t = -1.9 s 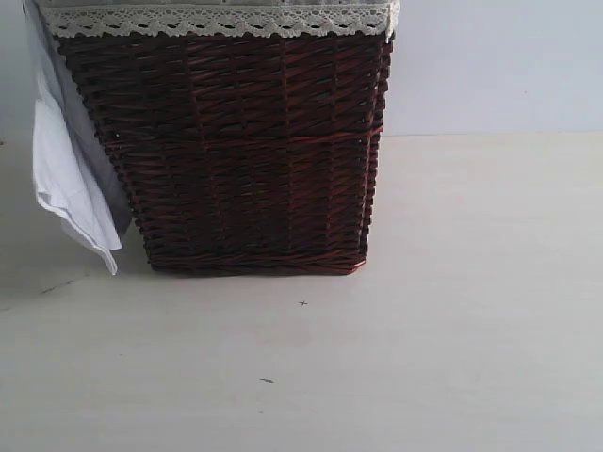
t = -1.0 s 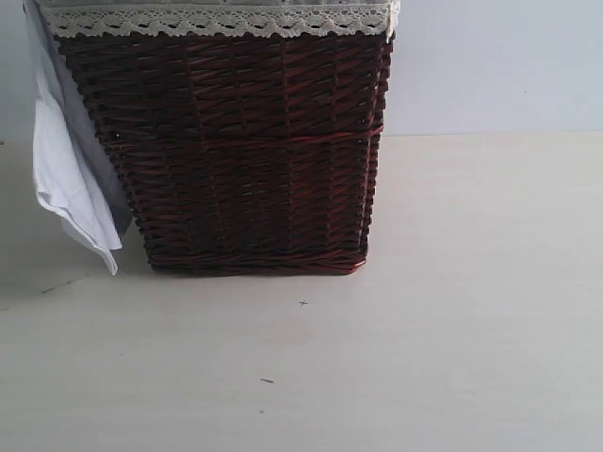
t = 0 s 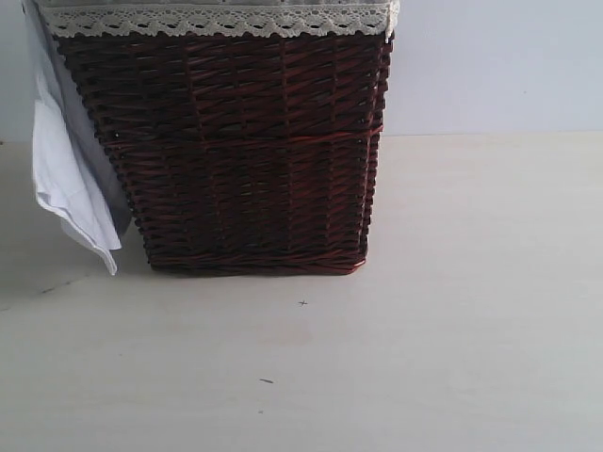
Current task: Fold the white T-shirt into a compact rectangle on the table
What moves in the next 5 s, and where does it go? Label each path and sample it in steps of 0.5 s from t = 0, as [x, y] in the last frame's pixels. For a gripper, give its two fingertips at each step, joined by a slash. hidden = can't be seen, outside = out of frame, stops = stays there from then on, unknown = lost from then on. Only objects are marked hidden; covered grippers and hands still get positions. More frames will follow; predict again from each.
white T-shirt with red lettering: [75, 160] [75, 160] [75, 160] [75, 160] [75, 160] [76, 160] [76, 159] [77, 158] [45, 100] hidden hidden
dark wicker basket with lace trim: [232, 127] [232, 127] [232, 127] [232, 127] [232, 127] [234, 127] [239, 125] [245, 124] [245, 124] [236, 128] [233, 130]
robot's left gripper: outside outside outside [4, 62]/[84, 70] [32, 57]/[110, 89] [7, 64]/[84, 84] [60, 76]/[129, 97] [93, 96]/[101, 98] outside outside outside

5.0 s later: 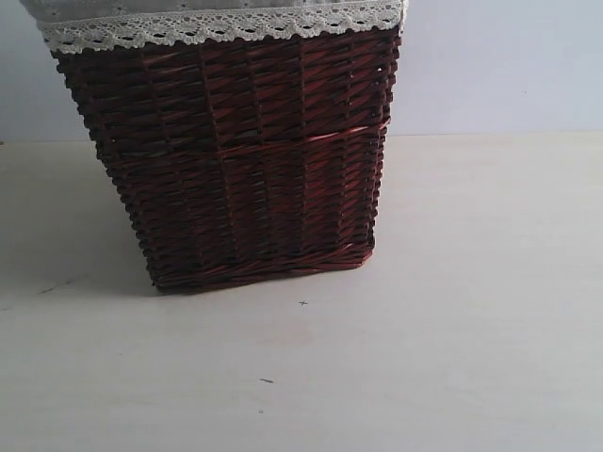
white T-shirt with red lettering: hidden [42, 40] [104, 218] [153, 267] [158, 281] [154, 269] [150, 257] [126, 274] [106, 303] [115, 347] [117, 357]
robot's left gripper: outside outside outside [132, 5]/[134, 8] [103, 31]/[106, 34] outside outside outside outside outside outside

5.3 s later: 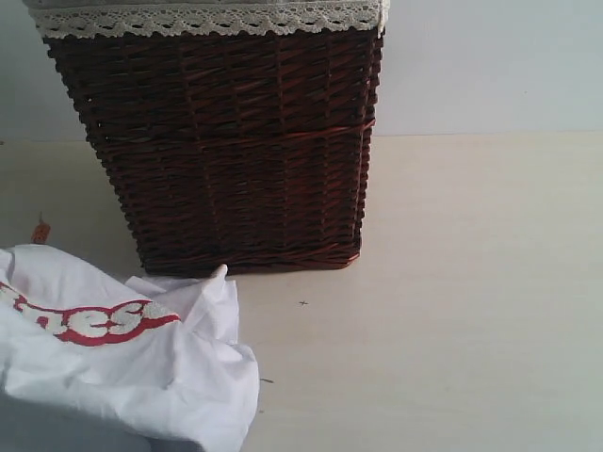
white T-shirt with red lettering: [117, 358] [121, 363] [121, 363] [121, 363] [121, 363] [121, 363] [118, 361] [115, 358] [178, 367] [214, 379] [213, 379]
robot's left gripper: outside outside [38, 343]/[55, 423] [169, 357]/[169, 448] [210, 376]/[203, 450] [177, 398]/outside [203, 416]/outside [173, 393]/[172, 398] [246, 237]/[254, 259] [84, 278]/[117, 381] [3, 240]/[64, 320]

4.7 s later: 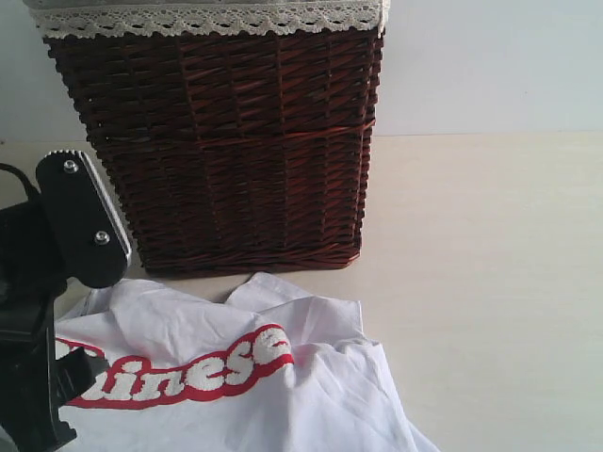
white T-shirt with red lettering: [213, 379] [213, 379] [213, 379] [213, 379] [213, 379] [213, 379] [156, 352] [102, 324] [64, 310] [23, 340] [34, 352]
robot's left gripper: [76, 279]/[114, 375] outside/[45, 314] [2, 242]/[64, 275] [27, 276]/[81, 291] [97, 275]/[134, 284] [121, 294]/[137, 299] [8, 214]/[11, 214] outside outside stops
robot's right gripper: outside outside outside outside outside [601, 151]/outside [598, 164]/outside [593, 180]/outside [588, 193]/outside [586, 198]/outside [584, 205]/outside

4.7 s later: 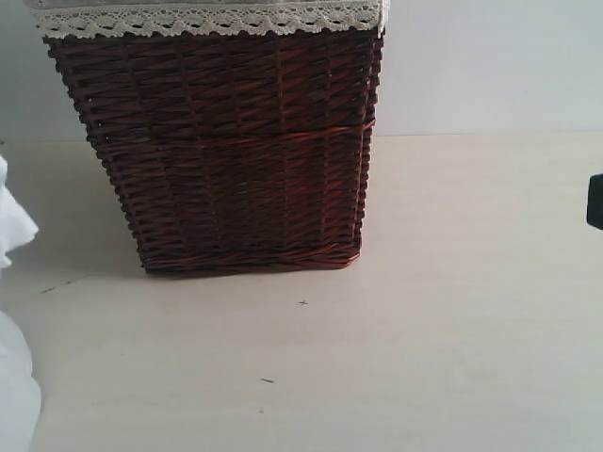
white T-shirt with red lettering: [15, 339] [47, 360] [80, 381] [106, 397] stops
robot's right gripper: [585, 203]/outside [582, 215]/outside [579, 229]/outside [570, 239]/[595, 209] [498, 213]/[516, 169] [503, 137]/[526, 102] [511, 113]/[537, 81] [512, 107]/[539, 76] stops

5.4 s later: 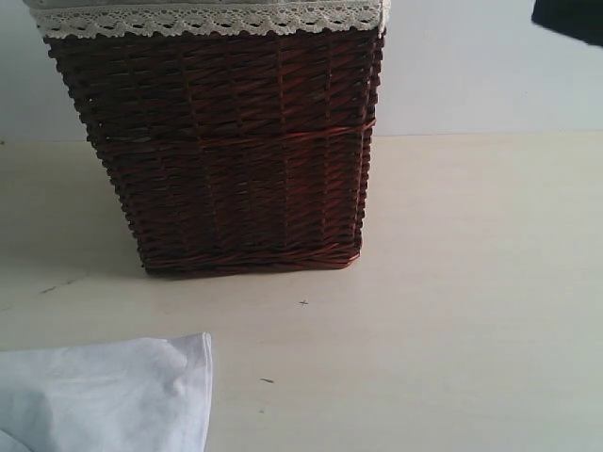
white T-shirt with red lettering: [106, 397] [106, 397] [106, 397] [106, 397] [106, 397] [106, 397] [106, 352] [111, 342] [117, 353] stops
robot's right gripper: outside [432, 35]/[450, 26] [303, 334]/[317, 270] outside outside outside [46, 284]/[48, 279] [125, 180]/[127, 177] [112, 192]/[140, 141] [110, 134]/[149, 81] [113, 143]/[150, 93]

